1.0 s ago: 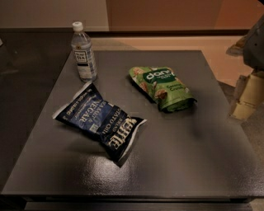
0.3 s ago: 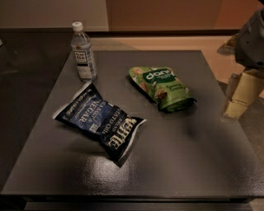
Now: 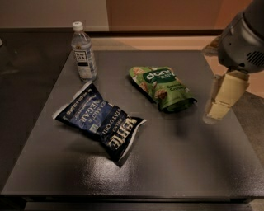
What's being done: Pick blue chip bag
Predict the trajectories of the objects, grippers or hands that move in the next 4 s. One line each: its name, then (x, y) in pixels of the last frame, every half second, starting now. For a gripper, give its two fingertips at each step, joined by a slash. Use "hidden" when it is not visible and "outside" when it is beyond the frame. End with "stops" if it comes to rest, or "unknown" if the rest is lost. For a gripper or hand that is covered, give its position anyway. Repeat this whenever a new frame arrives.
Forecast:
blue chip bag: (101, 120) (101, 120) (101, 120) (101, 120) (101, 120) (101, 119) (98, 116) (96, 109) (97, 94)
robot gripper: (209, 122)/(204, 52) (174, 132)/(170, 61) (143, 143)/(142, 75) (124, 149)/(122, 84) (110, 150)/(112, 90) (102, 146)/(106, 104) (99, 135)/(102, 112) (98, 122)/(100, 108) (98, 107)/(100, 94)

